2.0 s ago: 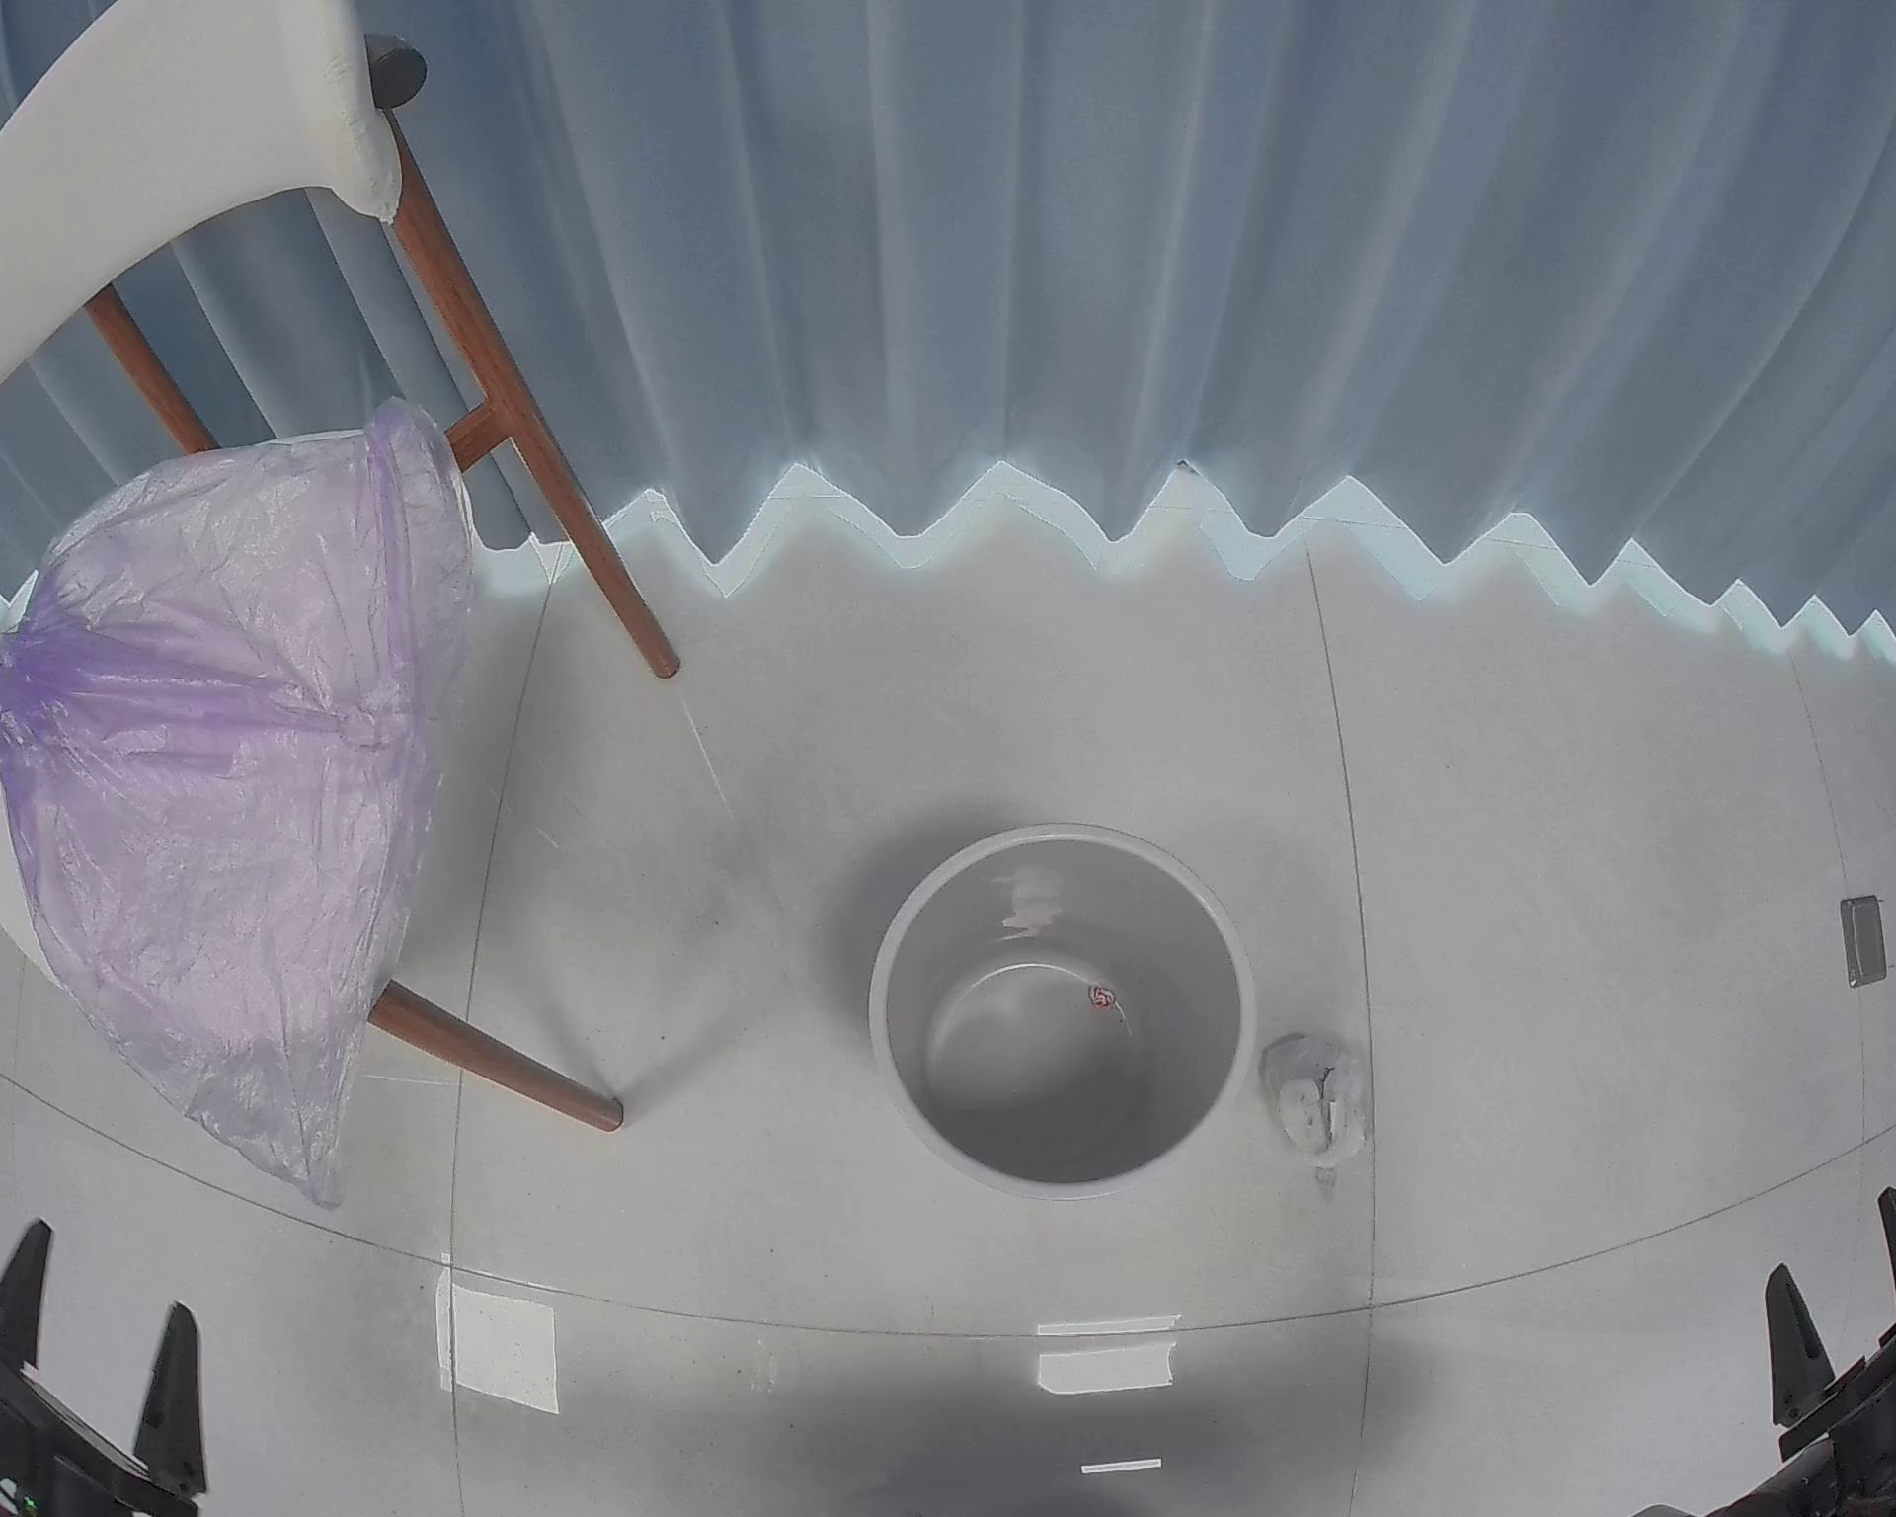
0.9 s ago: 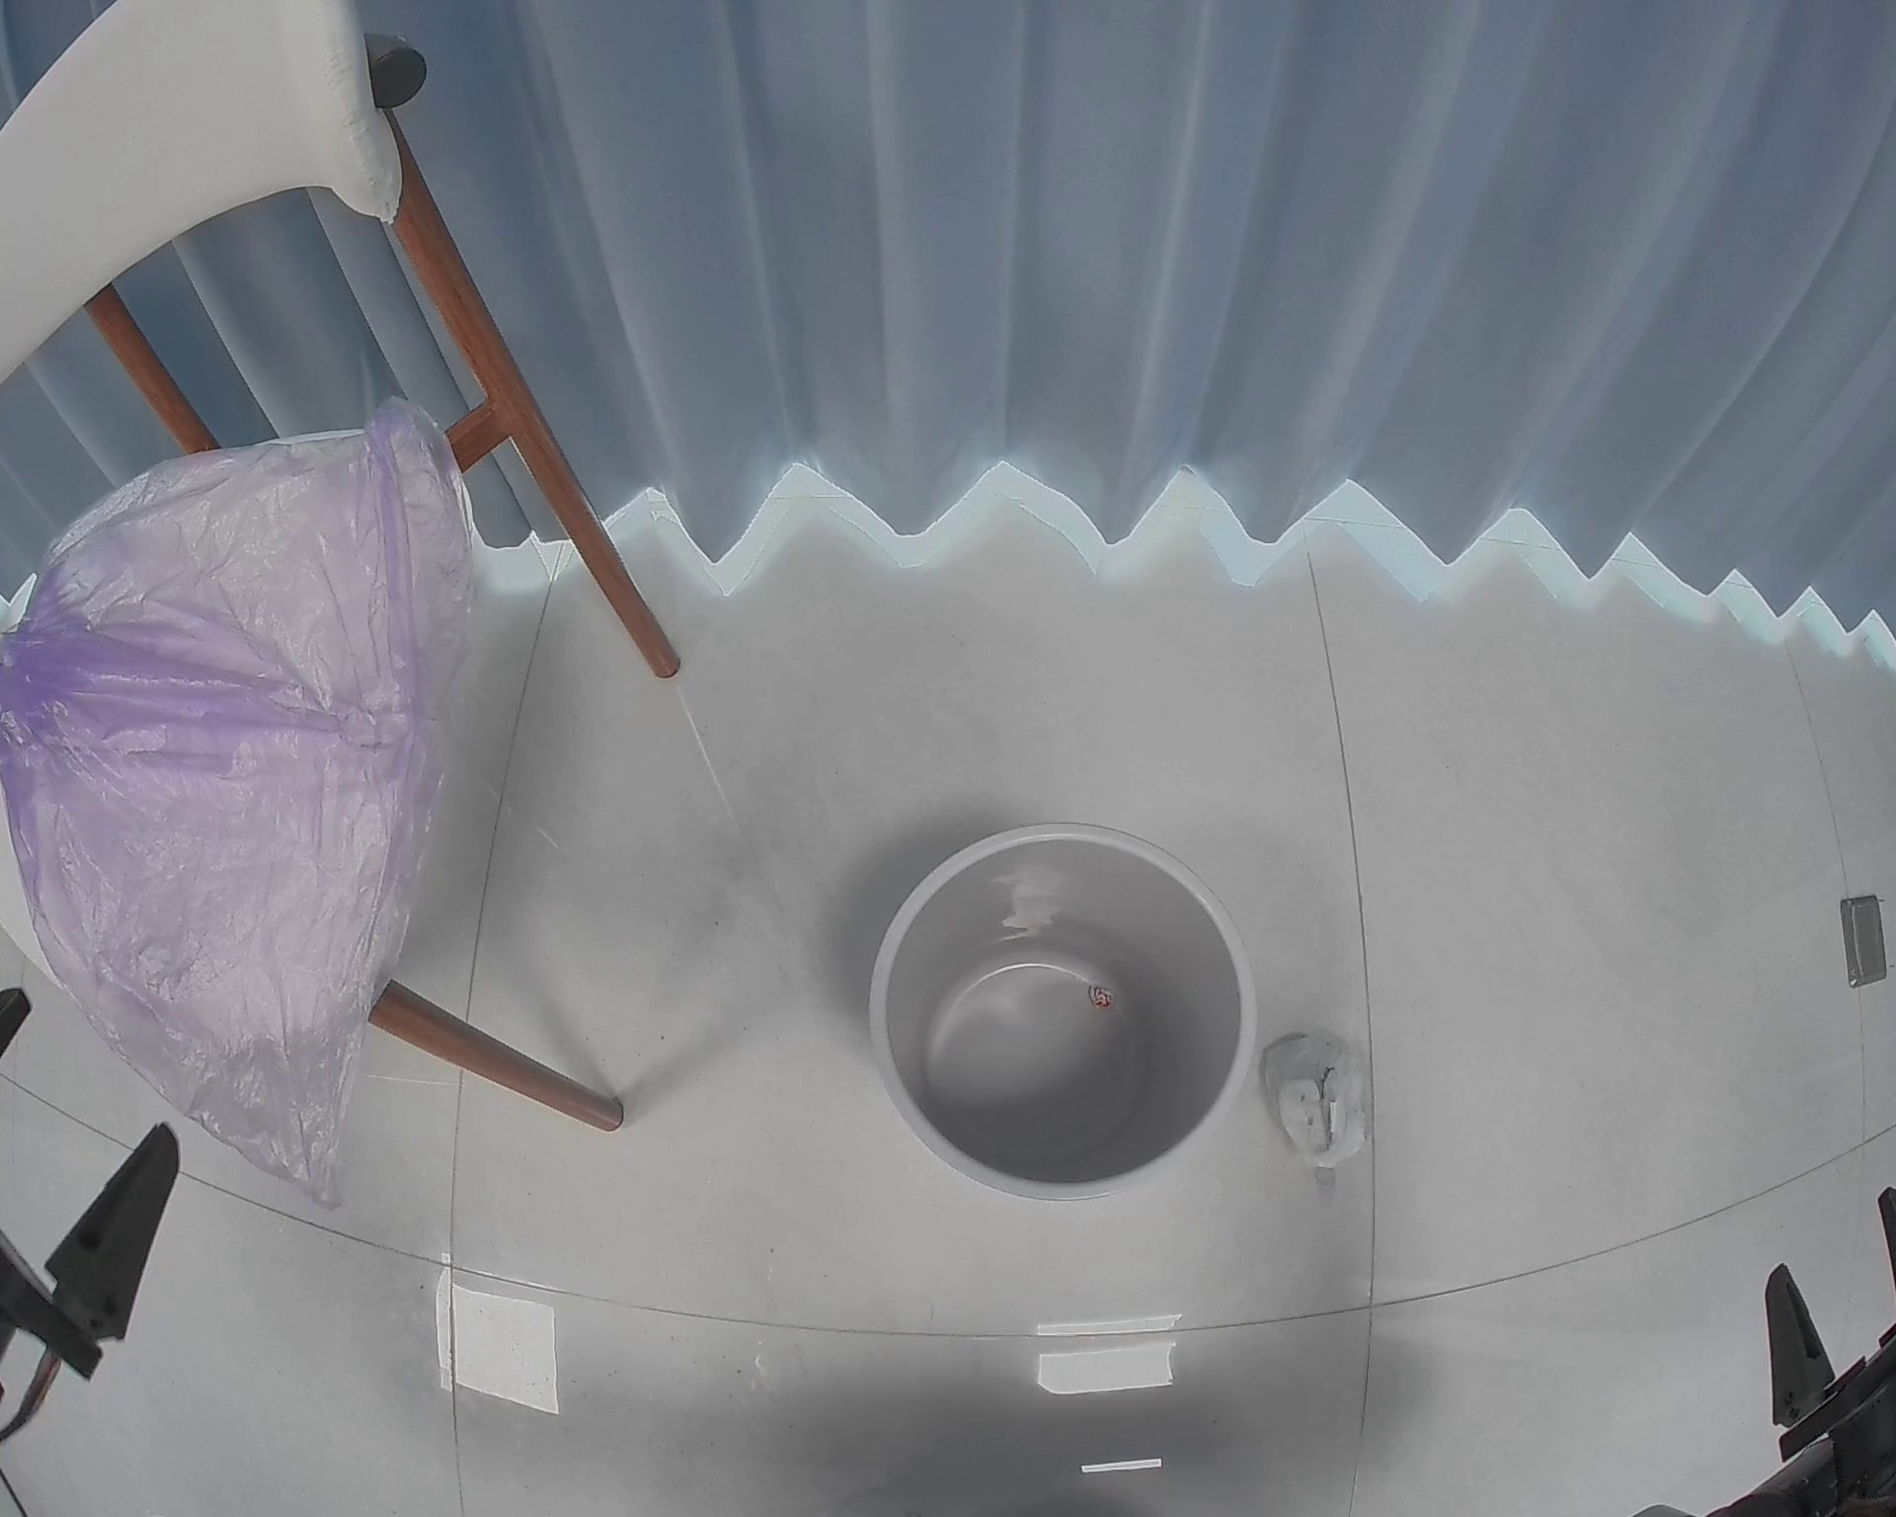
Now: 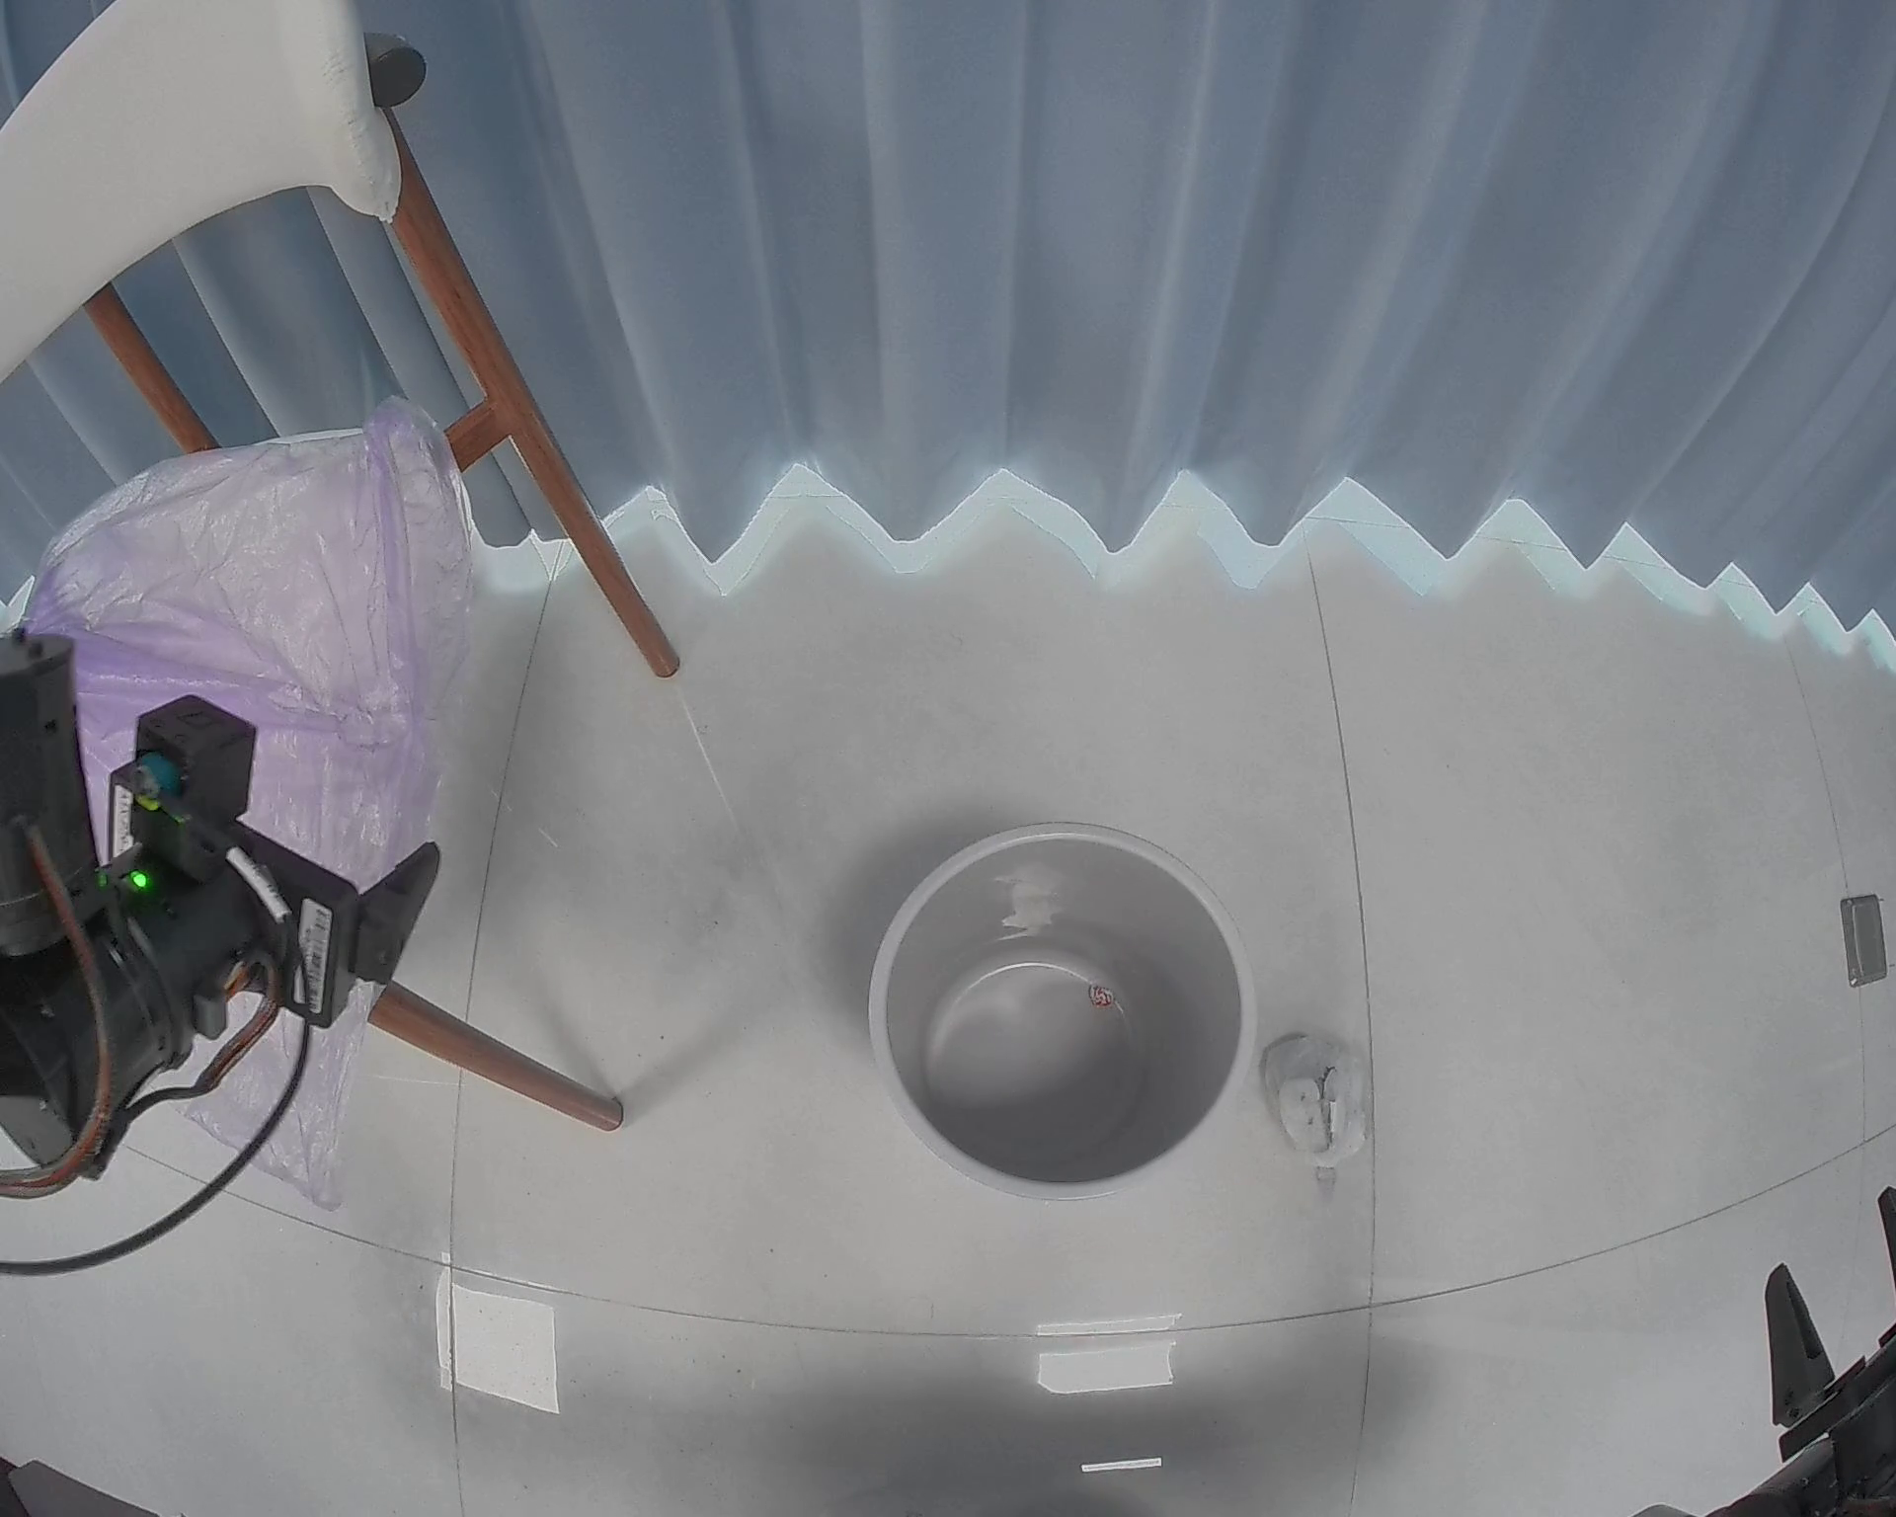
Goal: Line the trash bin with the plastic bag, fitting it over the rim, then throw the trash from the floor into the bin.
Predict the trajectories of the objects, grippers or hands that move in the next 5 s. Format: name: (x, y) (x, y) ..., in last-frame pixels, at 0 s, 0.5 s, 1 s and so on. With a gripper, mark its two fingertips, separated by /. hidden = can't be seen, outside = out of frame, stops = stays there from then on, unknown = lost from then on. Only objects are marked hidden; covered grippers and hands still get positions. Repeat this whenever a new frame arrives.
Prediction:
purple plastic bag: (249, 755) (249, 755) (249, 760) (249, 765) (249, 770) (379, 711) (509, 652) (778, 706) (971, 795) (1108, 905) (1108, 922)
robot's left gripper: (245, 762)/(424, 854) (367, 711)/(539, 805) (331, 671)/(496, 756) (385, 664)/(474, 709) (399, 672)/(408, 676) (429, 575)/(438, 579) (696, 447)/(708, 450) (1028, 497)/(1043, 503) (1271, 638)/(1287, 645) (1266, 688)/(1281, 695) (1237, 769)/(1253, 776)

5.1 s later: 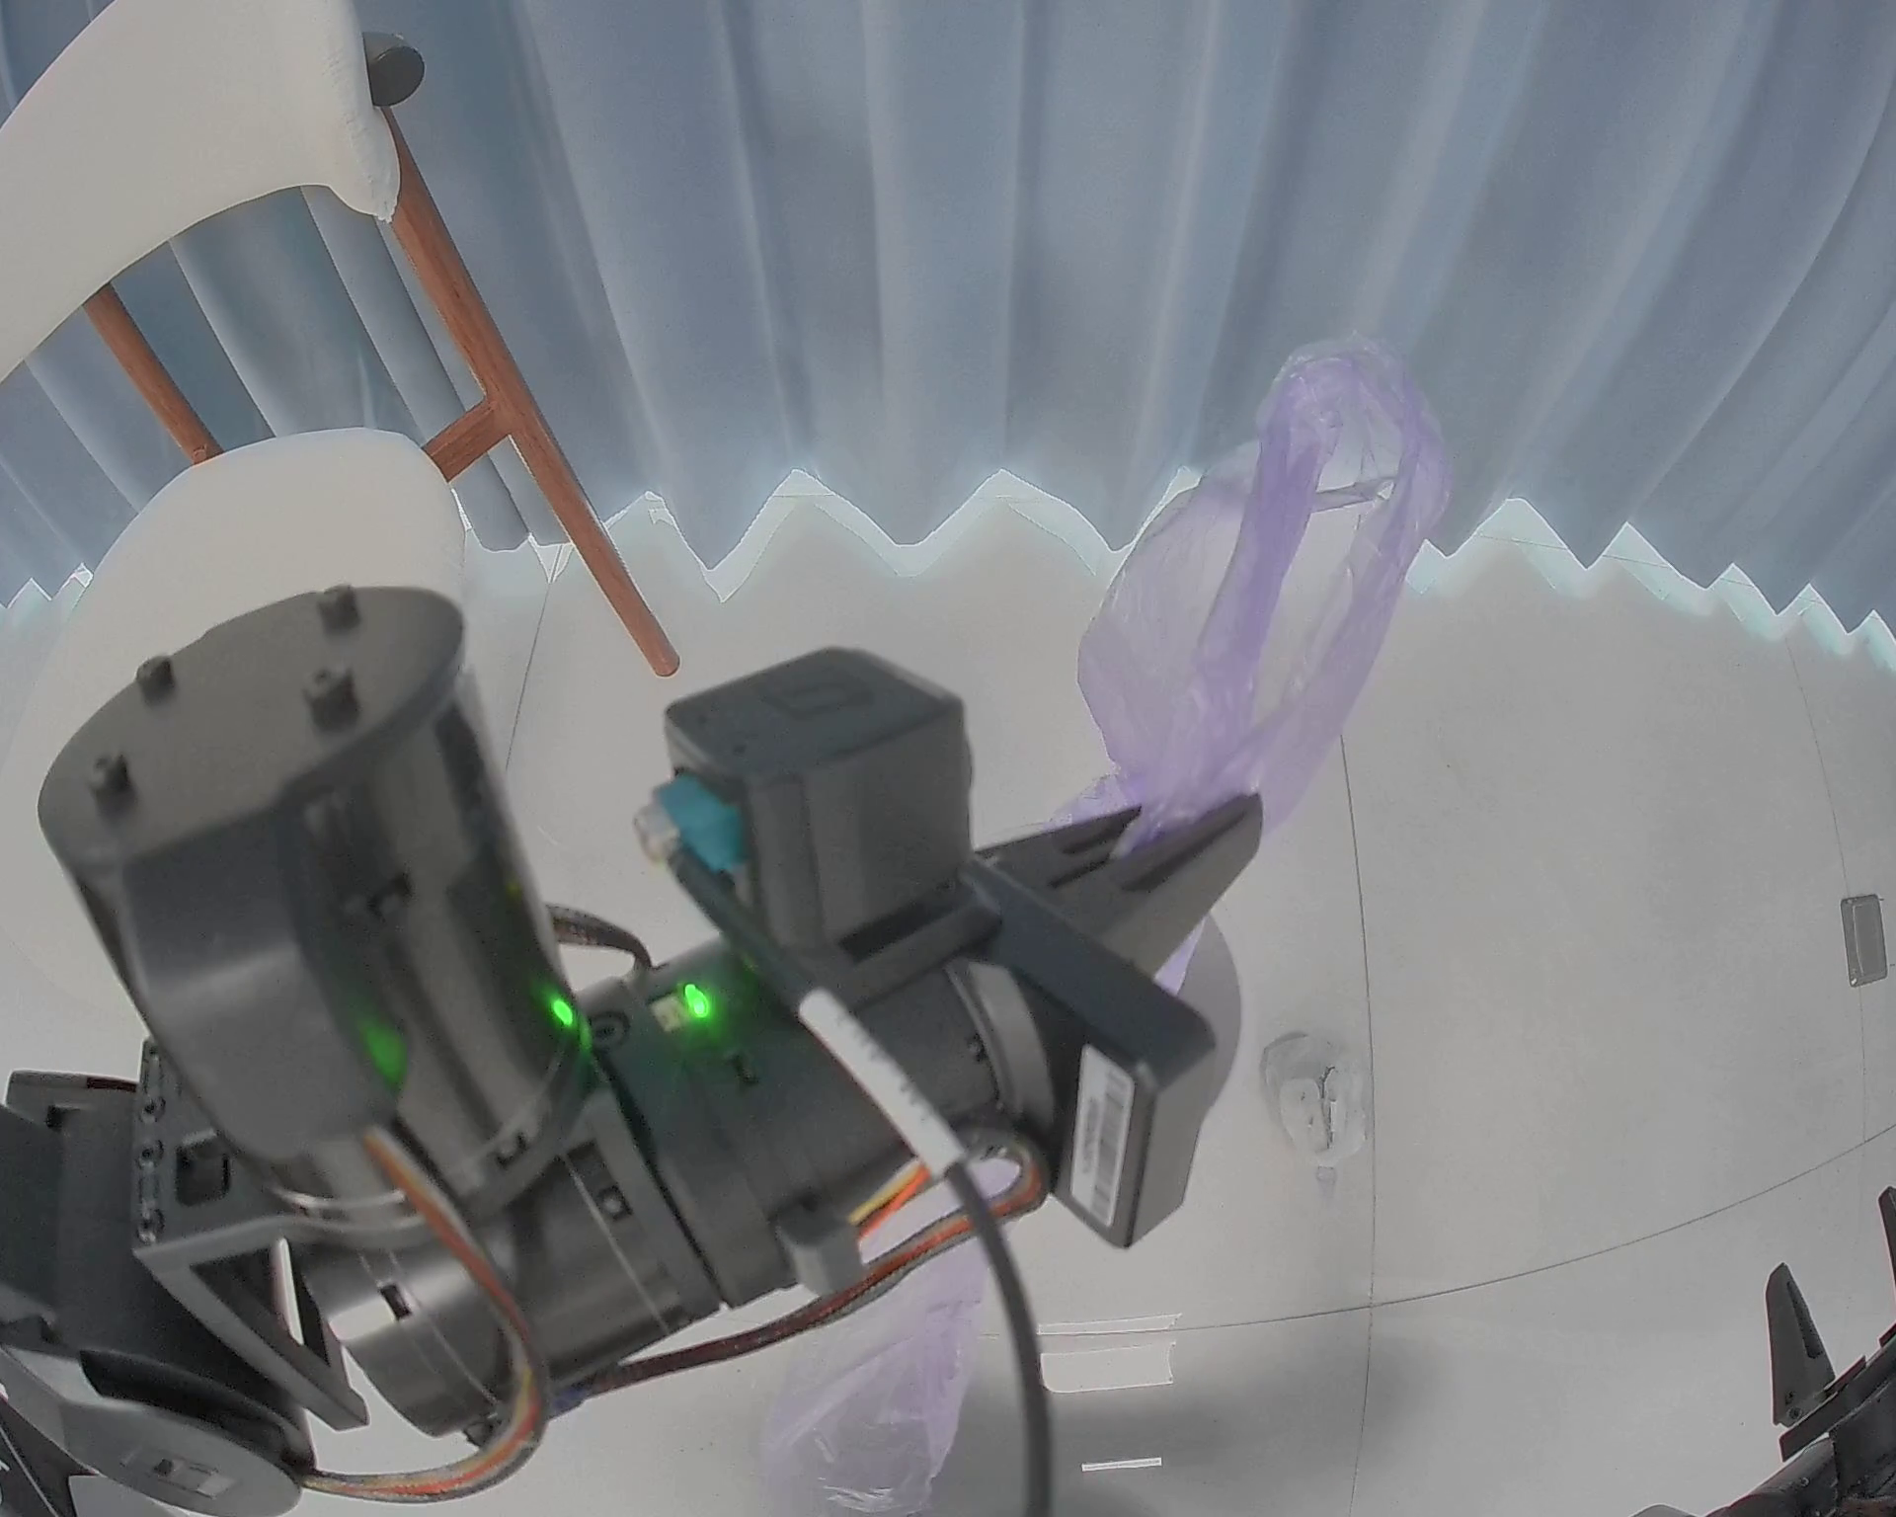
purple plastic bag: (1108, 924) (1083, 1002) (957, 1021) (974, 976) (994, 1005) (1016, 1011) (984, 1027) (973, 1070) (986, 1080) (996, 1081) (1000, 1061)
robot's left gripper: (1235, 804)/(1251, 812) (1223, 928)/(1239, 938) (1052, 810)/(1064, 816) (1050, 708)/(1062, 710) (1100, 905)/(1110, 908) (1101, 927)/(1112, 931) (1056, 933)/(1066, 937) (934, 968)/(944, 974) (985, 1060)/(993, 1068) (990, 1066)/(996, 1076) (1017, 904)/(1025, 912)
robot's right gripper: (1781, 1273)/(1883, 1203) (1781, 1274)/(1883, 1204) (1781, 1273)/(1883, 1203) (1781, 1274)/(1883, 1204) (1781, 1273)/(1883, 1204) (1780, 1274)/(1882, 1204) (1782, 1272)/(1883, 1203) (1782, 1272)/(1883, 1203) (1782, 1273)/(1884, 1201) (1752, 1300)/(1859, 1212) (1716, 1354)/(1815, 1234)

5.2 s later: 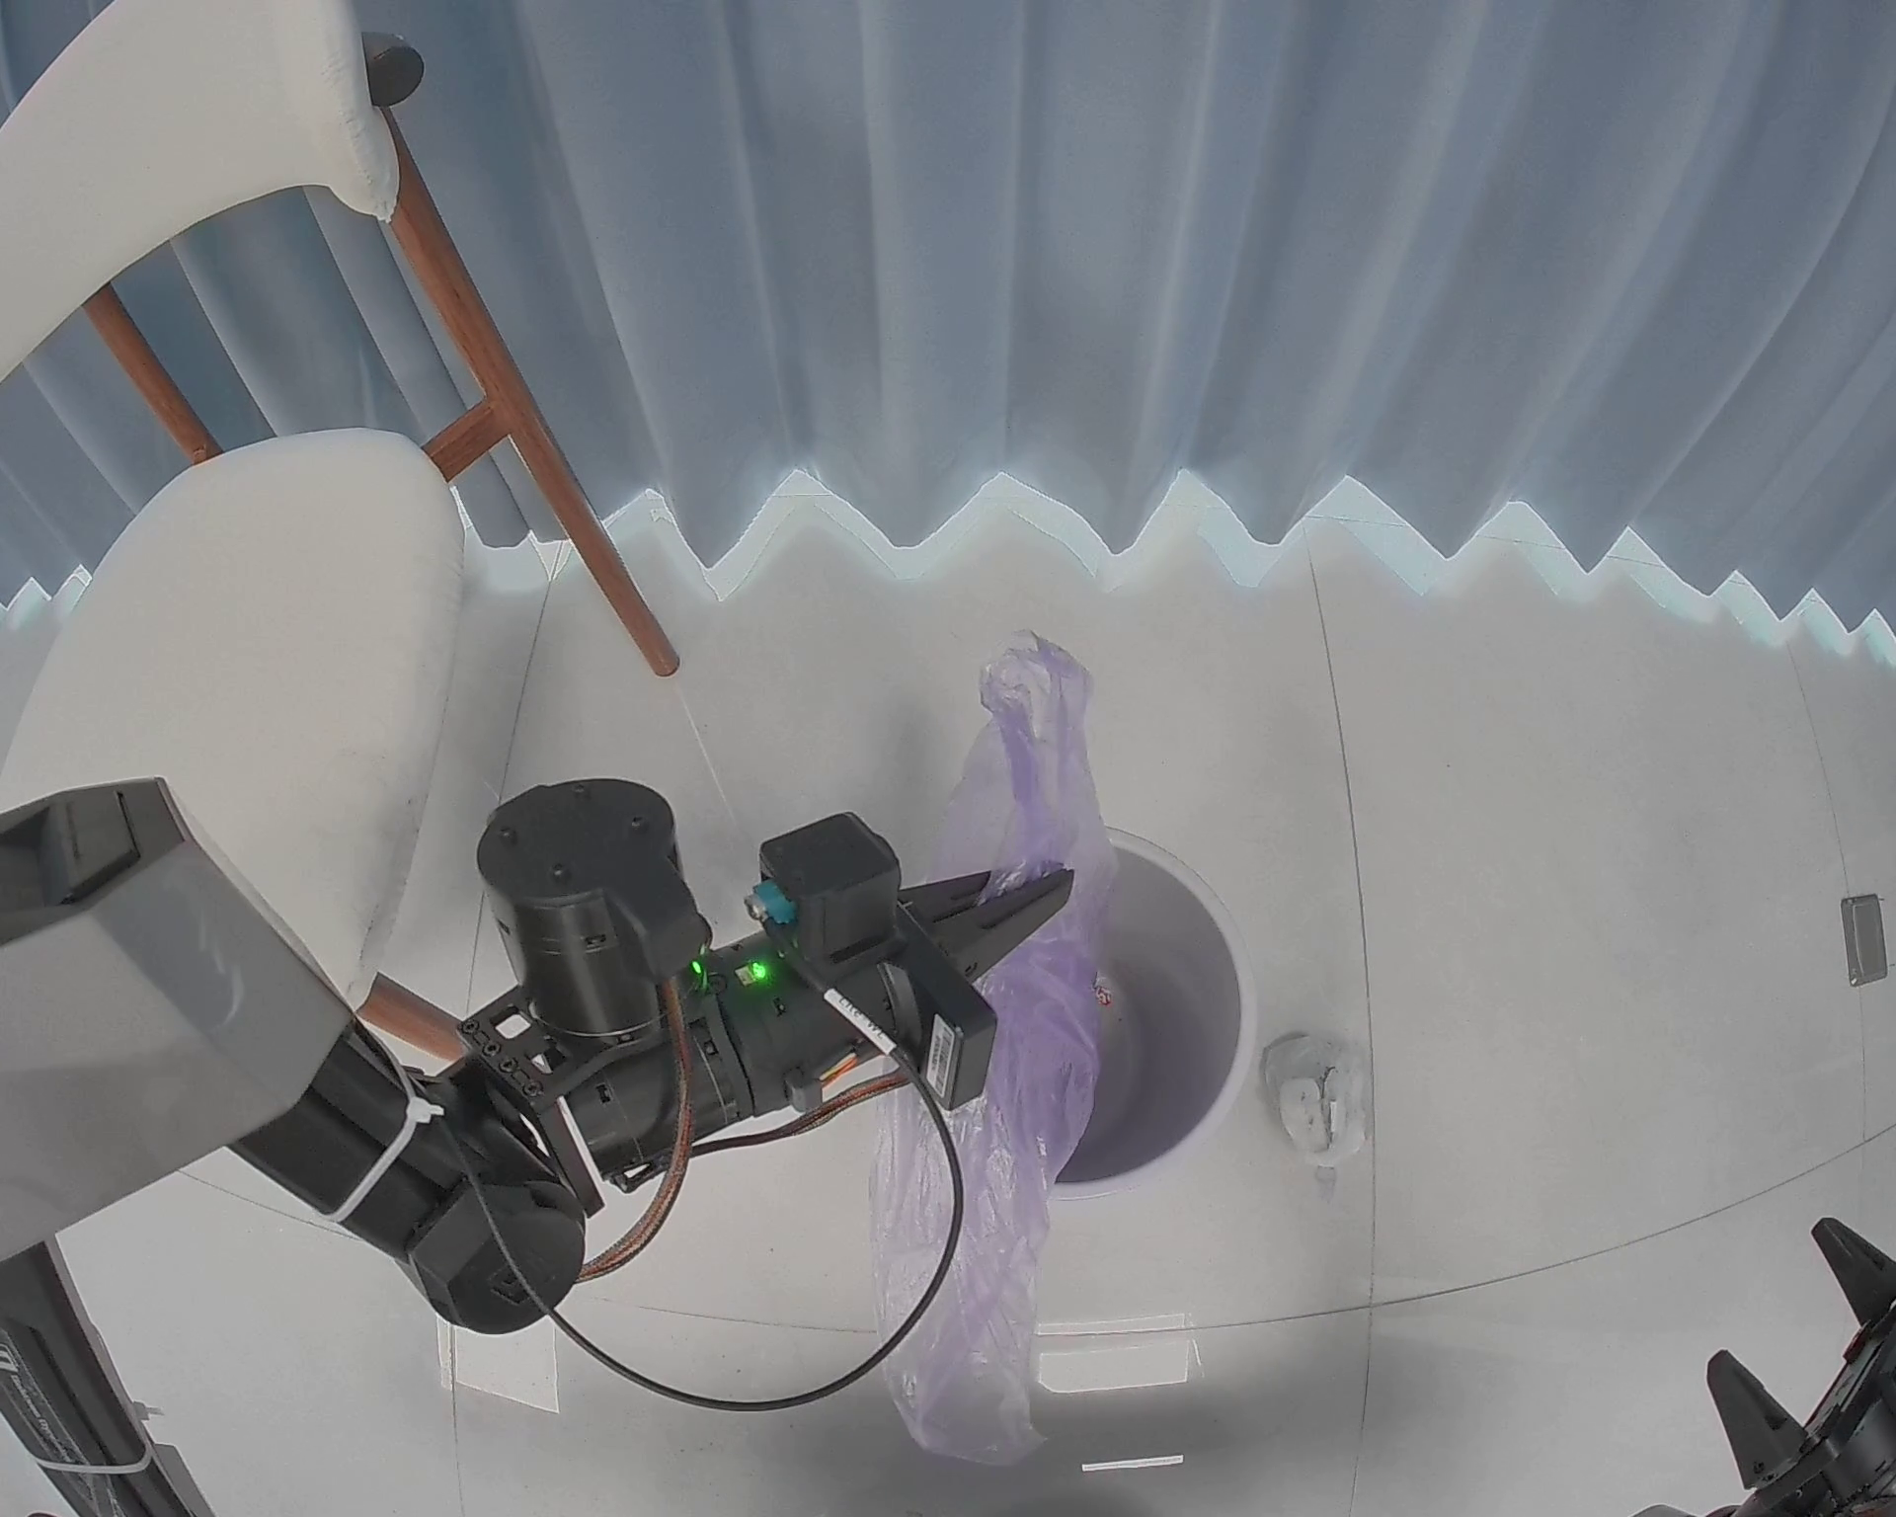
purple plastic bag: (1001, 1052) (1008, 1069) (1004, 1056) (1010, 1050) (1023, 1051) (1025, 1043) (1037, 1049) (1047, 1062) (1050, 1074) stops
robot's left gripper: (1053, 871)/(1060, 878) (1045, 981)/(1052, 989) (1057, 949)/(1064, 957) (1158, 927)/(1166, 936) (1215, 1024)/(1220, 1034) (1193, 917)/(1195, 928) (1202, 987)/(1203, 998) (1210, 1026)/(1211, 1038) (1189, 1014)/(1190, 1026) (1176, 990)/(1178, 1001) (1197, 1010)/(1198, 1021)
robot's right gripper: (1720, 1357)/(1817, 1234) (1847, 1242)/outside (1814, 857)/(1811, 883) (1415, 687)/(1491, 781) (1417, 781)/(1512, 838) (1374, 853)/(1475, 907) (1326, 901)/(1437, 950) (1289, 947)/(1407, 986) (1270, 997)/(1394, 1027) (1266, 1013)/(1383, 1037) (1314, 989)/(1321, 991)

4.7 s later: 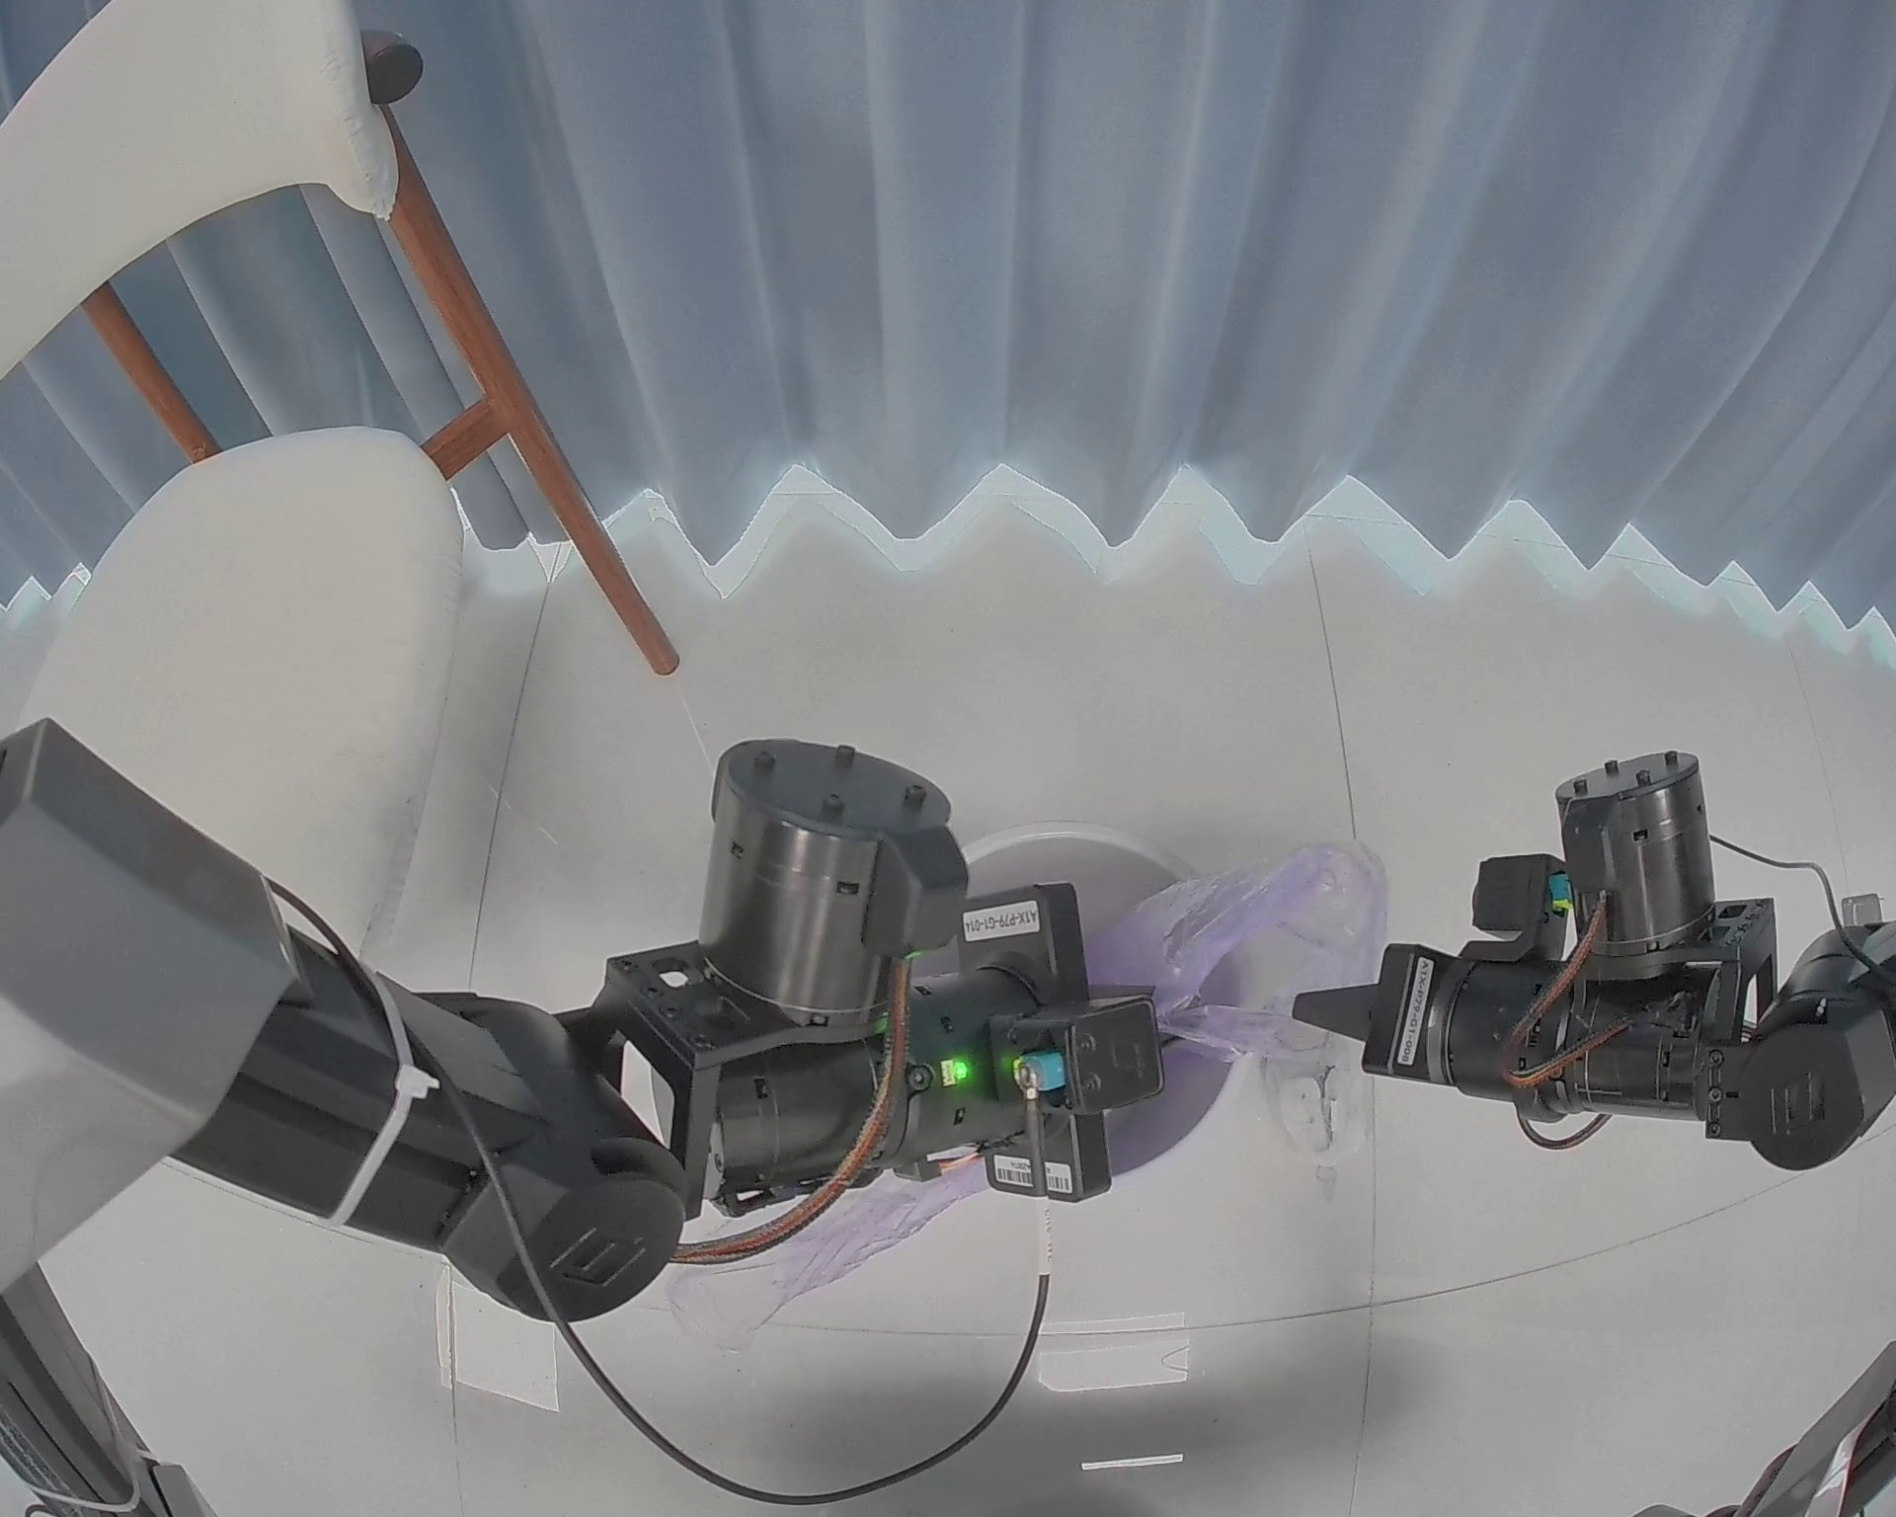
purple plastic bag: (1049, 1078) (1049, 1080) (1049, 1081) (1051, 1081) (1056, 1079) (1055, 1082) (1053, 1086) (1061, 1082) (1076, 1046) (1092, 989) (1095, 944)
robot's left gripper: (1186, 996)/(1187, 1008) (1193, 998)/(1194, 1009) (1050, 827)/(1144, 1045) (908, 1041)/(1029, 1229) (765, 1145)/(848, 1325) (781, 1223)/(844, 1407) (819, 1216)/(878, 1381) (833, 1233)/(837, 1242) (850, 981)/(857, 986) (991, 783)/(999, 785) (924, 793)/(931, 795)
robot's right gripper: (1305, 1012)/(1339, 1019) (1318, 975)/(1325, 977) (1331, 997)/(1338, 998) (1331, 997)/(1338, 997) (1325, 992)/(1333, 992) (1321, 1001)/(1329, 1001) (1322, 996)/(1329, 997) (1323, 998)/(1330, 999) (1356, 884)/(1363, 885) (1355, 876)/(1361, 877) (1329, 924)/(1335, 924)

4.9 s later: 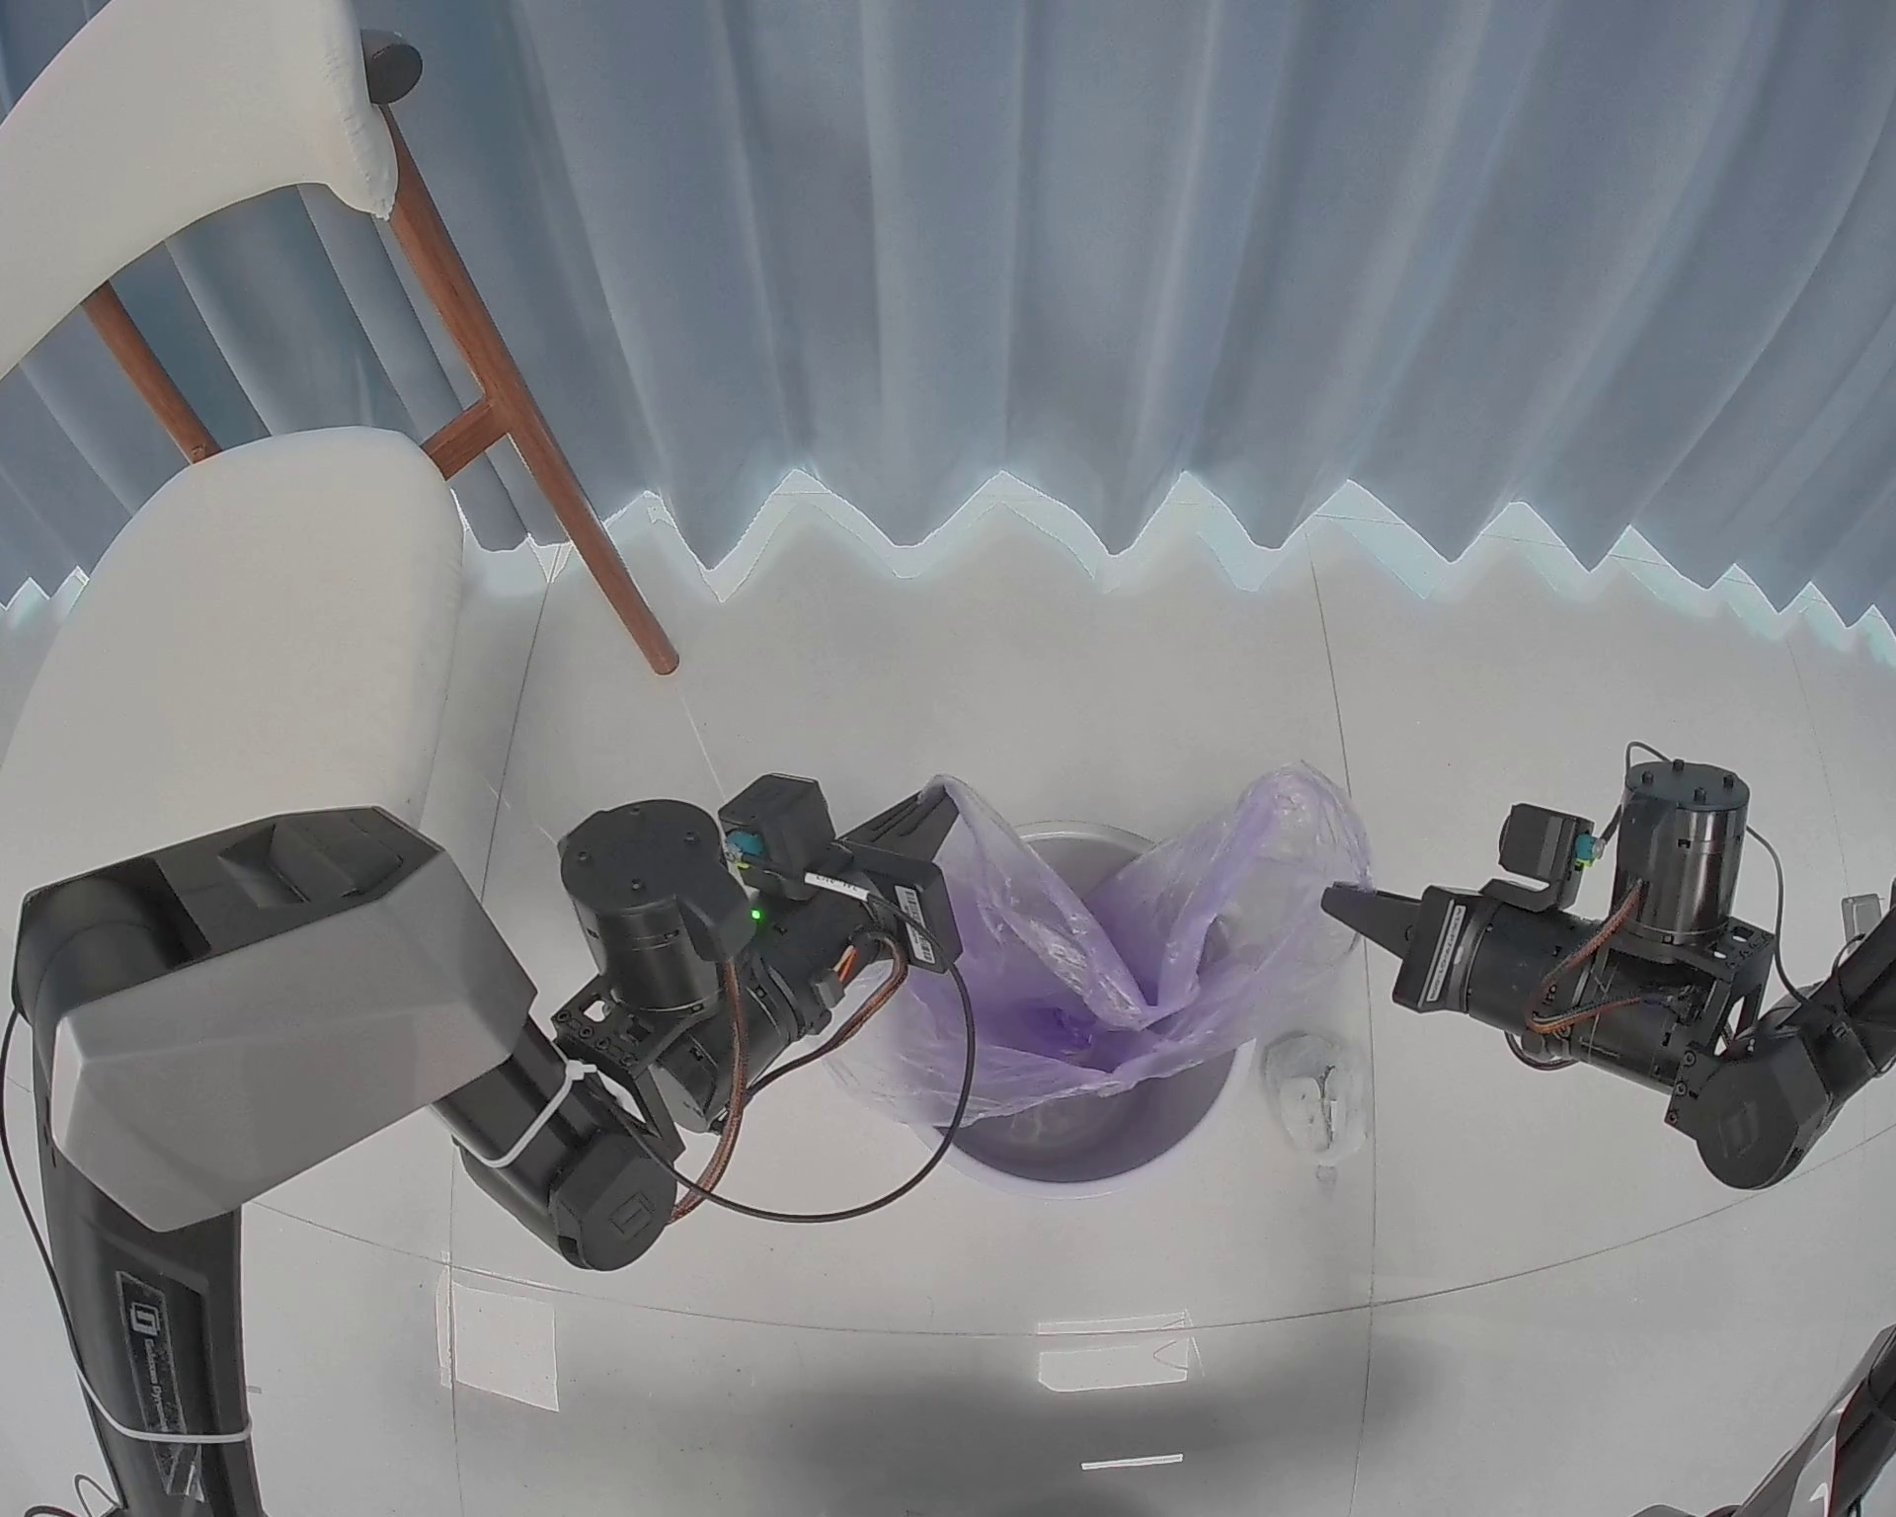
purple plastic bag: (1096, 948) (1100, 946) (1151, 1027) (1127, 989) (1102, 911) (1093, 868) (1085, 867) (1088, 890) (1094, 922) (1096, 945) (1094, 946)
robot's left gripper: (942, 790)/(949, 791) (892, 750)/(900, 750) (1022, 893)/(1031, 893) (945, 816)/(952, 815) (876, 748)/(883, 745) (821, 718)/(827, 715) (789, 749)/(795, 746) (785, 808)/(790, 806) (786, 871)/(791, 869) (800, 919)/(806, 916) (787, 917)/(800, 912)
robot's right gripper: (1332, 906)/(1338, 907) (1375, 920)/(1380, 920) (1422, 954)/(1427, 955) (1403, 923)/(1407, 923) (1395, 868)/(1400, 869) (1404, 826)/(1409, 827) (1403, 832)/(1407, 834) (1388, 872)/(1392, 873) (1381, 908)/(1386, 909) (1363, 960)/(1367, 961) (1348, 964)/(1383, 968)

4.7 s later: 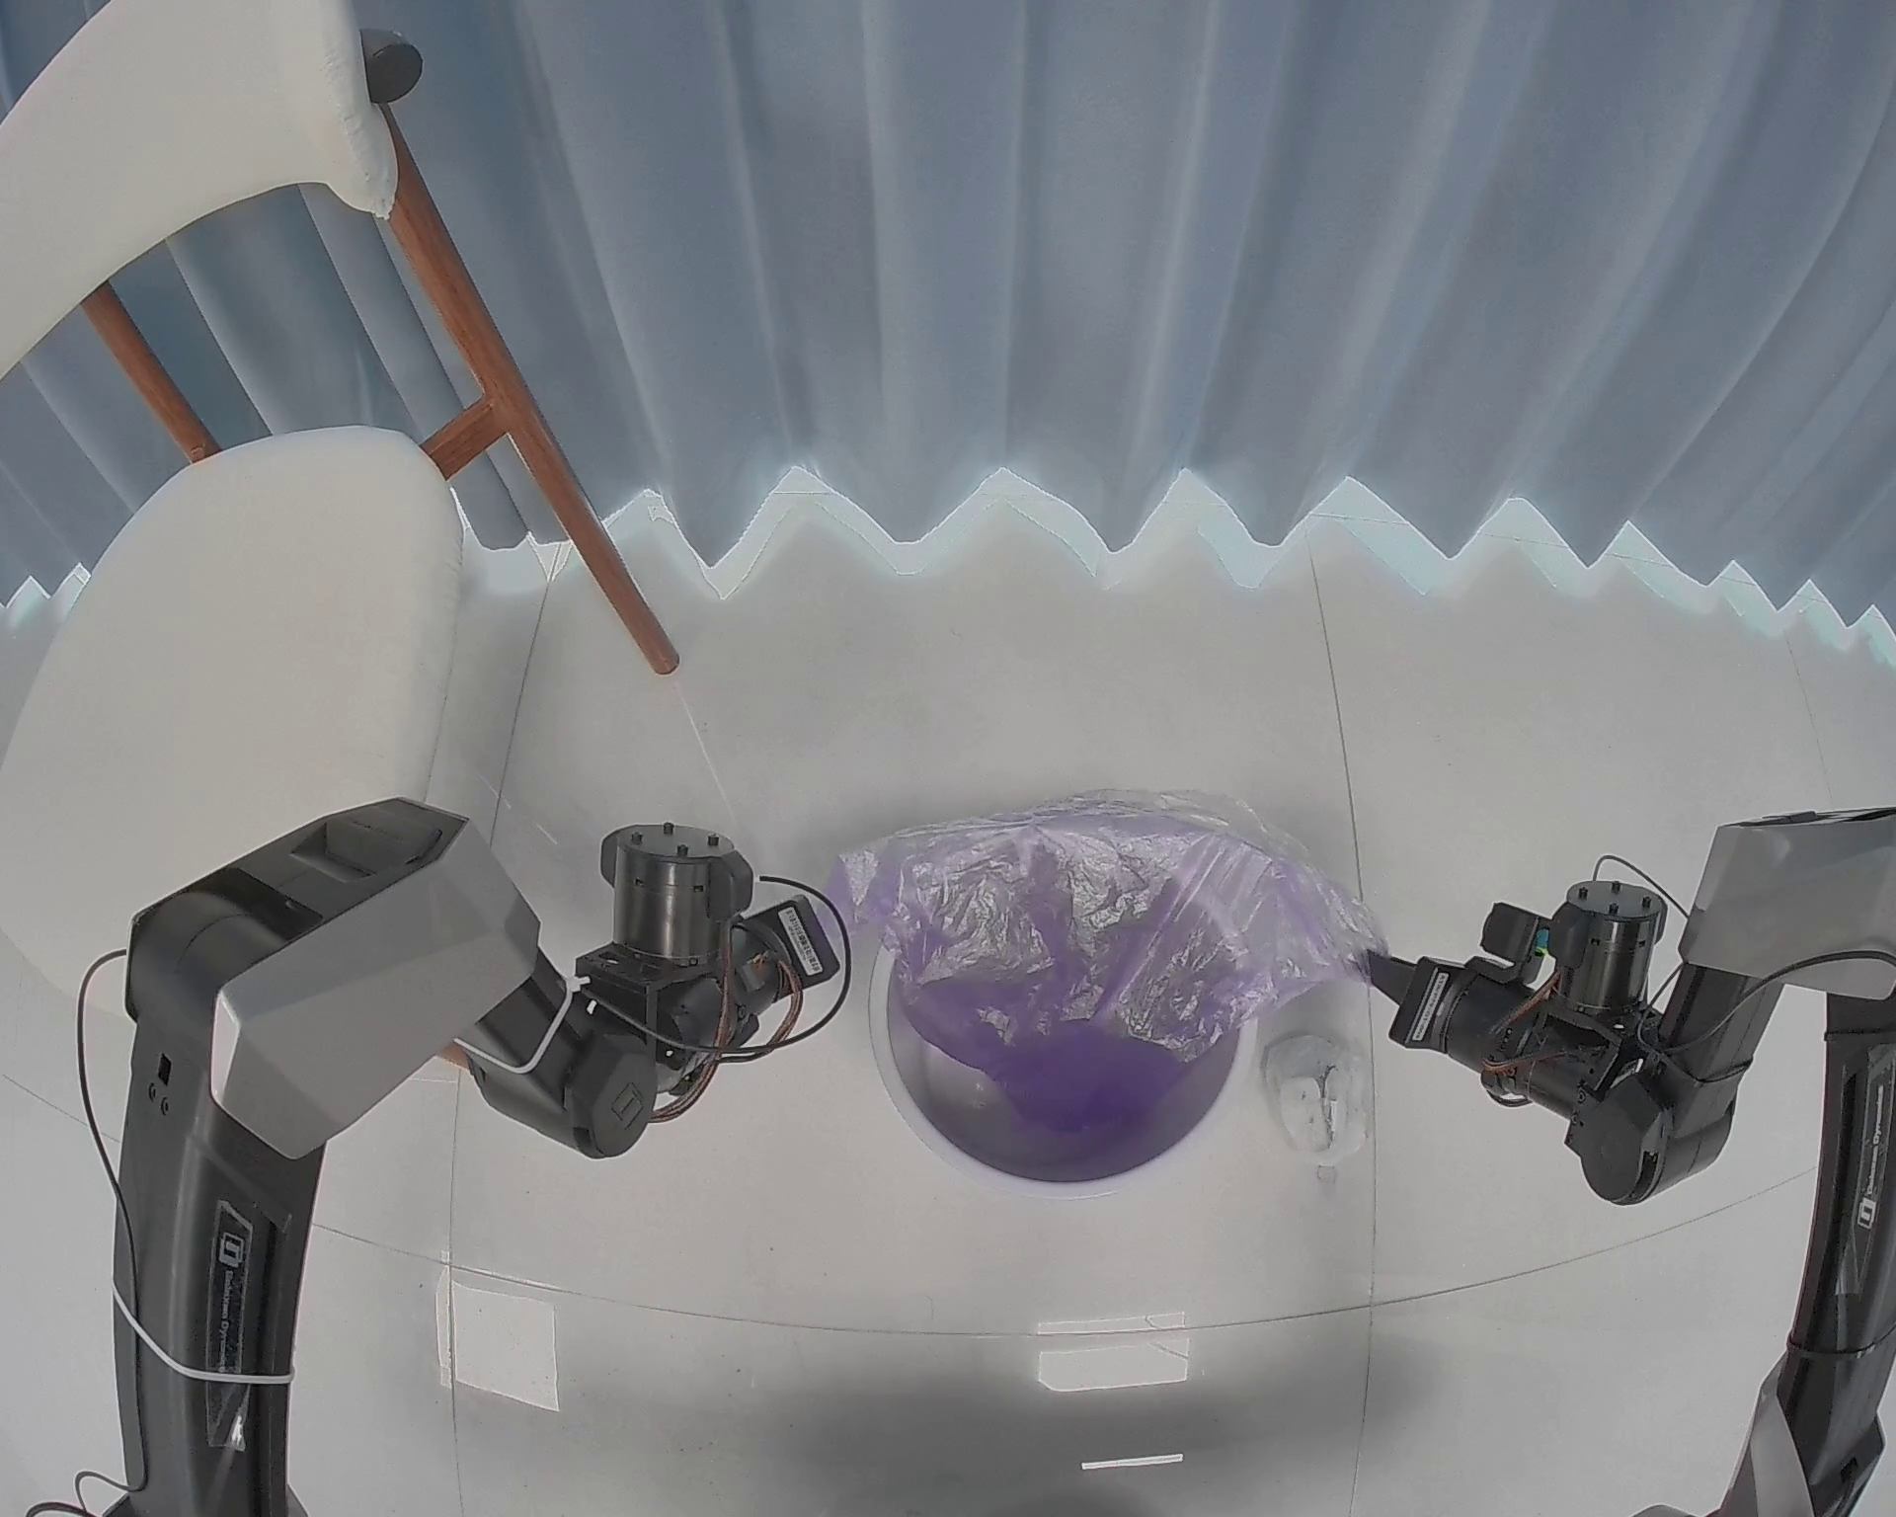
purple plastic bag: (1096, 951) (1093, 942) (1090, 933) (1085, 933) (1081, 933) (1081, 933) (1070, 936) (1106, 970) (1110, 997) (1104, 1026) (1101, 1041)
robot's left gripper: (797, 922)/(802, 919) (745, 925)/(835, 896) (714, 866)/(826, 829) (746, 756)/(831, 758) (779, 683)/(874, 680) (778, 666)/(873, 661) (776, 659)/(871, 656) (813, 697)/(912, 699) (859, 755)/(961, 763) (904, 810)/(1010, 824) (925, 1023)/(1047, 1025)
robot's right gripper: (1361, 966)/(1366, 967) (1330, 950)/(1410, 956) (1364, 880)/(1440, 883) (1327, 878)/(1405, 866) (1261, 881)/(1349, 860) (1213, 870)/(1300, 837) (1241, 874)/(1246, 872) (1227, 1058)/(1232, 1054) (1163, 1241)/(1168, 1235) (1142, 1340)/(1147, 1333) (1134, 1353)/(1139, 1347)

